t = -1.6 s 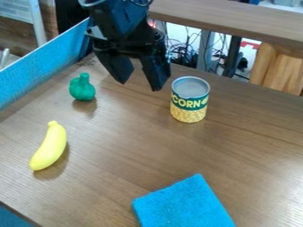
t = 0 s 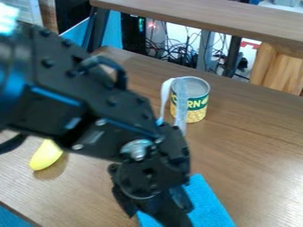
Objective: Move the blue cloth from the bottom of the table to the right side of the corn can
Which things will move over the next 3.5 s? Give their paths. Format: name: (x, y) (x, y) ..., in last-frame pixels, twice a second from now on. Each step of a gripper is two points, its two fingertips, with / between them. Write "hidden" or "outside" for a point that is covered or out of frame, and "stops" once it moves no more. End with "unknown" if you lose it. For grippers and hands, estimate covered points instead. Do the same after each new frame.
blue cloth: (186, 216) (187, 215) (206, 211) (246, 198) (274, 170) (288, 150) (290, 147) (290, 147)
black robot gripper: (132, 218)/(166, 225) (127, 225)/(159, 225) (154, 221)/(185, 225) (193, 202)/(223, 222) (226, 172)/(255, 195) (247, 152)/(275, 173) (228, 163)/(259, 183) (193, 190)/(224, 213)

